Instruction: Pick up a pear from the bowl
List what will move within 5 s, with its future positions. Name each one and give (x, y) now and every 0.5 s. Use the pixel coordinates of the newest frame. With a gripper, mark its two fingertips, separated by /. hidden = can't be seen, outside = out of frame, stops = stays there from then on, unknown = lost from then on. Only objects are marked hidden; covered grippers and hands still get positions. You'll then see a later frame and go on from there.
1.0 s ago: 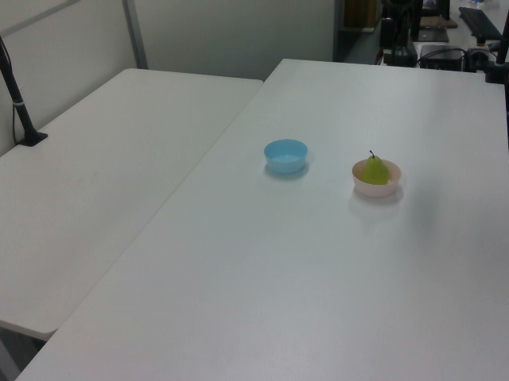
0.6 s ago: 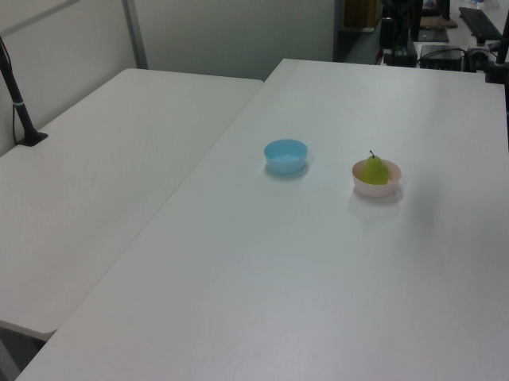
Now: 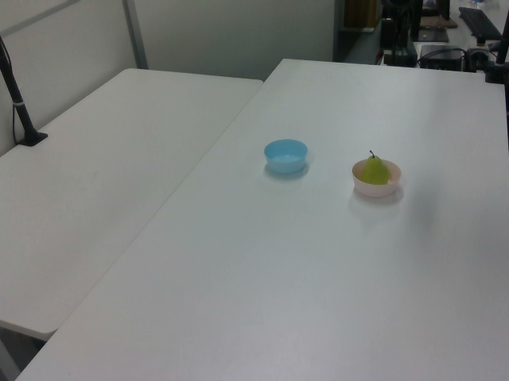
green pear: (375, 172) (375, 172) (375, 172) (375, 172) (376, 172) (376, 166) (375, 149) (383, 125) (391, 124) (392, 129) (391, 129)
gripper: (402, 48)/(389, 64) (399, 65)/(395, 81) (385, 118)/(387, 134) (377, 148)/(379, 164) (376, 162)/(379, 178) (376, 163)/(378, 178) (377, 142)/(379, 157) (387, 113)/(387, 127) (394, 116)/(392, 128) (393, 106)/(390, 123) (378, 79)/(373, 98)

